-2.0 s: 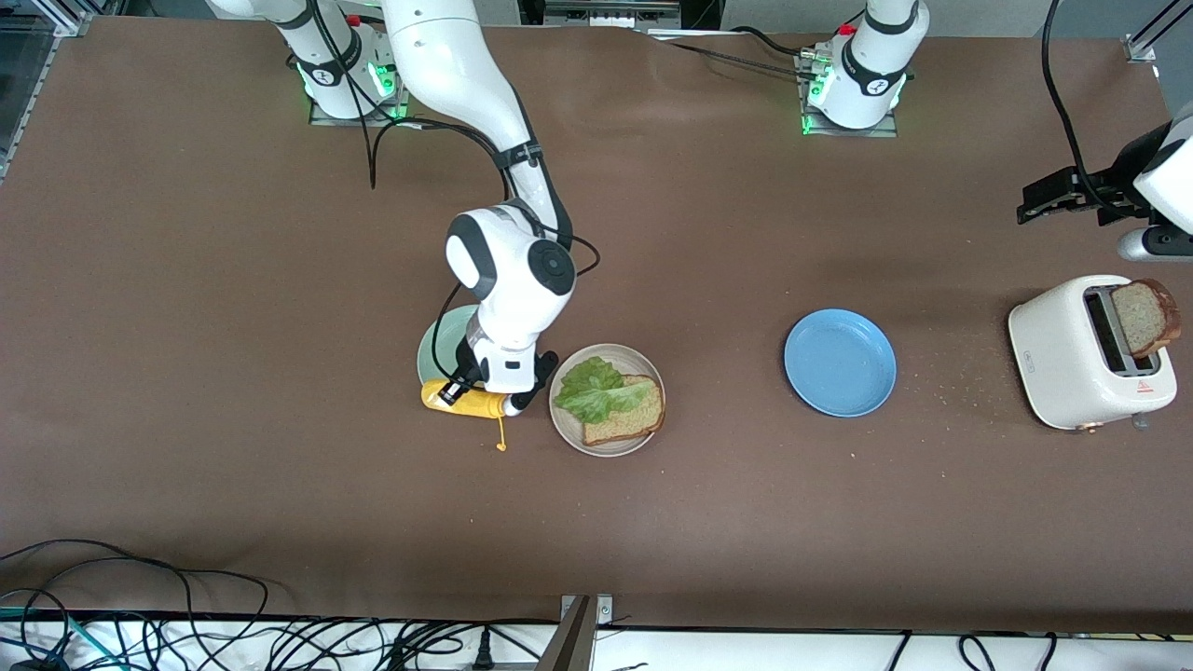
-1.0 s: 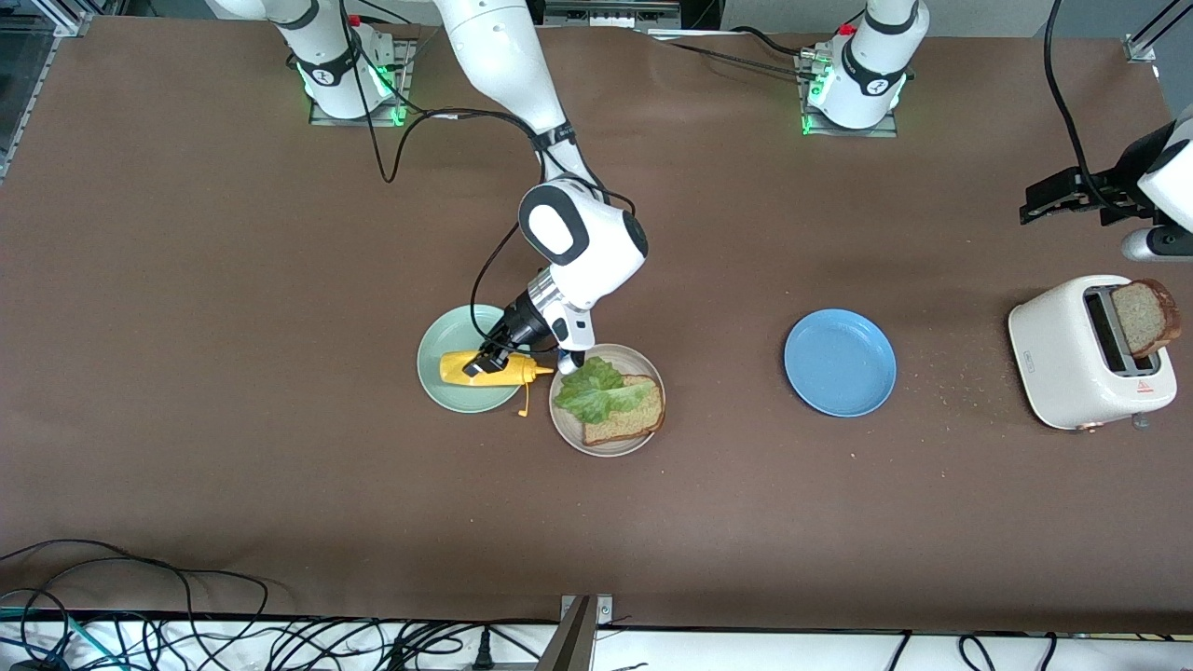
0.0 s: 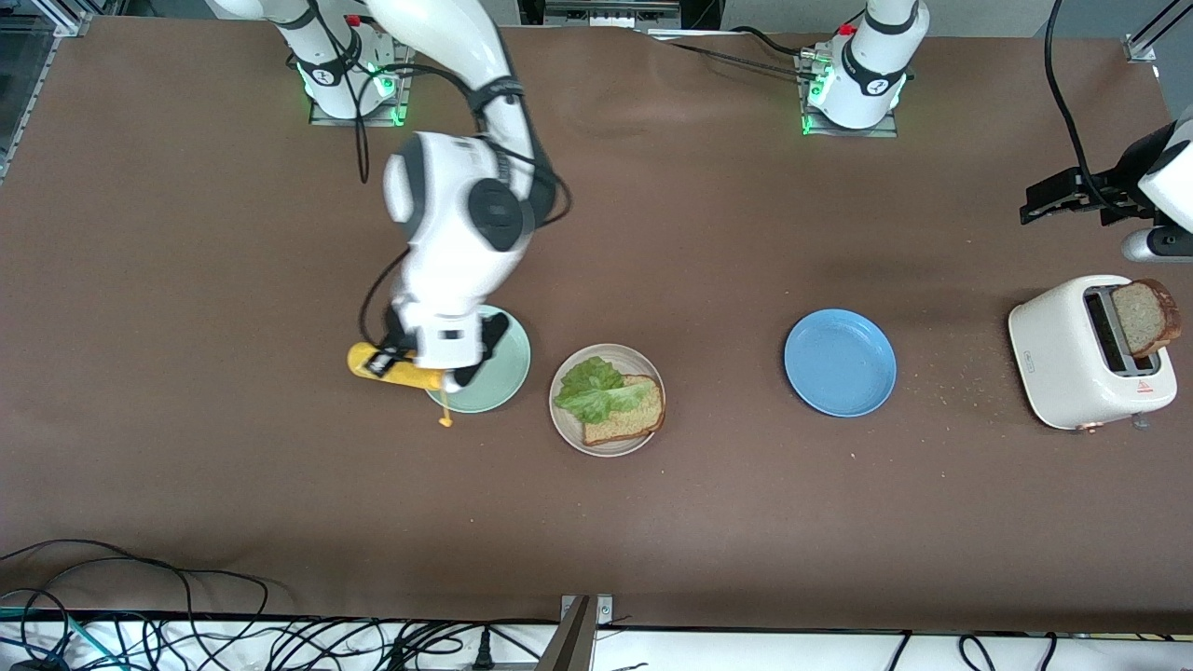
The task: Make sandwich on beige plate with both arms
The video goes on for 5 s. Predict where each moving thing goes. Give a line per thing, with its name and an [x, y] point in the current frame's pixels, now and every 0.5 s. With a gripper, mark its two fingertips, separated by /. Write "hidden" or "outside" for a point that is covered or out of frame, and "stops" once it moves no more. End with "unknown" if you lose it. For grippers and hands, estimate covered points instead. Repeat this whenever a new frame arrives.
yellow mustard bottle: [397, 367] [311, 376] [244, 365] [265, 357] [272, 356] [267, 358] [278, 362] stops
slice of bread: [1143, 319] [1143, 319] [1143, 319] [1143, 319] [1143, 319] [1143, 319] [1143, 319] [1154, 312] [1134, 294] [985, 313] [868, 331]
robot's left gripper: [1024, 216]/[1098, 217] [1026, 216]/[1100, 217] [1043, 221]/[1115, 222] [1112, 247]/[1191, 250] [1159, 297]/outside [1136, 324]/outside [1133, 323]/[1165, 327] [1177, 313]/[1187, 315] [1163, 293]/[1170, 295] [1014, 315]/[1016, 317] [895, 339]/[895, 340]
robot's right gripper: [378, 368]/[384, 361] [281, 369]/[289, 361] [253, 364]/[258, 356] [275, 362]/[280, 354] [283, 363]/[287, 355] [279, 366]/[283, 358] [289, 370]/[292, 362] [290, 369]/[293, 362] [262, 390]/[281, 354] [182, 394]/[208, 347] [136, 401]/[162, 352]

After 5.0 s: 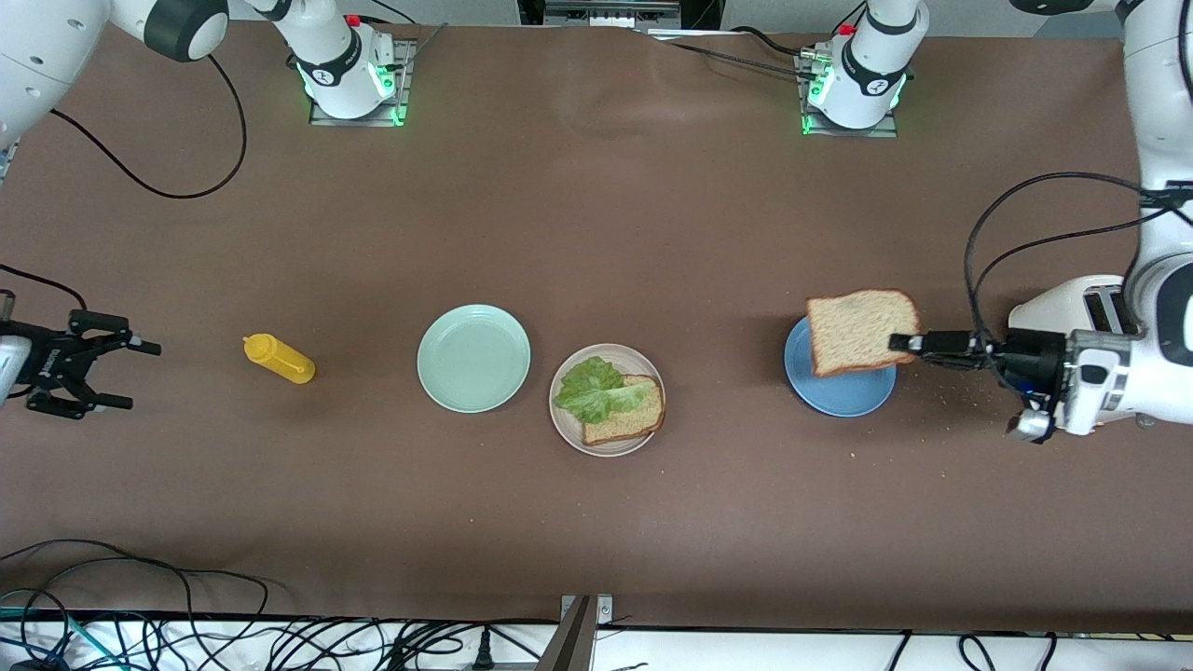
slice of bread: [863, 332] [749, 373] [692, 381] [635, 389] [601, 391] [601, 395] [608, 400] [614, 403] stops
robot's left gripper: [890, 341]/[890, 342] [776, 377]/[778, 378] [694, 388]/[696, 388] [643, 391]/[646, 390] [619, 388]/[622, 388] [621, 393]/[624, 393] [623, 401]/[642, 396] [646, 418]/[671, 411] [707, 440]/[737, 435] [791, 432]/[831, 432] [875, 357]/[921, 360]
robot's right gripper: [134, 400]/[160, 352] [109, 370]/[141, 340] [113, 275]/[180, 267] [12, 189]/[93, 188] [71, 216]/[151, 214] [123, 226]/[195, 221] [96, 216]/[171, 215] [118, 223]/[191, 221] [111, 227]/[184, 225] [94, 233]/[167, 234] [101, 235]/[175, 235]

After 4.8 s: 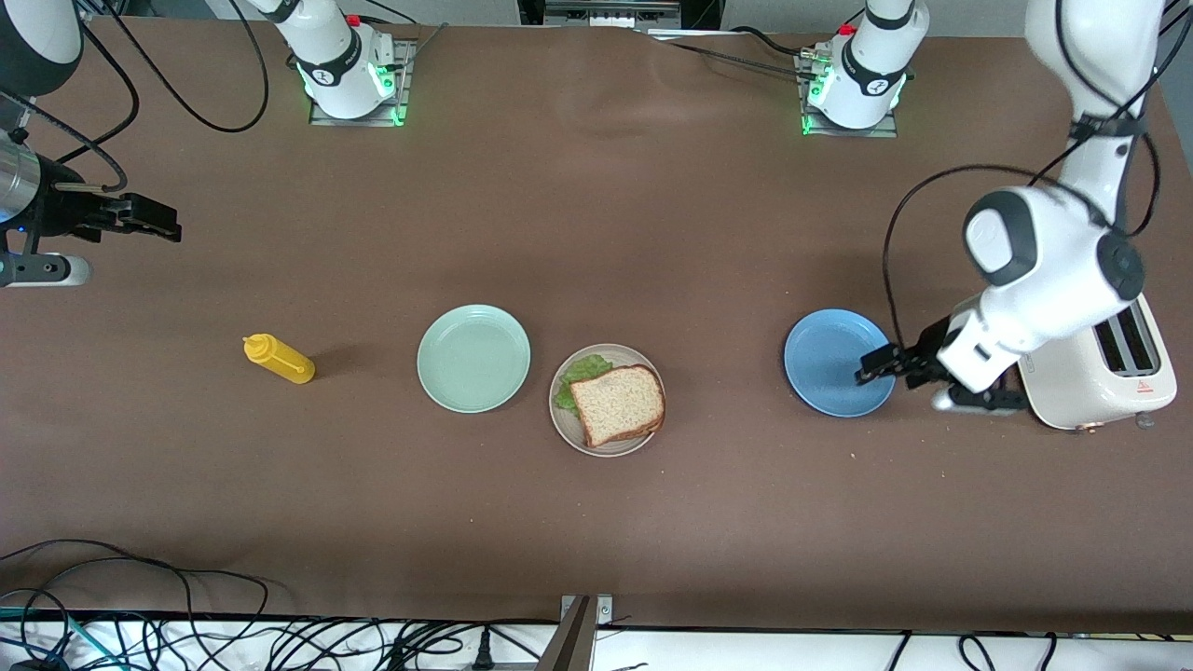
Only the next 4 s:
robot's left gripper: [855, 383]/[901, 387] [883, 333]/[927, 334] [909, 317]/[962, 324] [925, 290]/[984, 301] [955, 242]/[1020, 255] [999, 186]/[1074, 202] [996, 186]/[1069, 202] [1008, 193]/[1081, 208] [1017, 193]/[1091, 207]

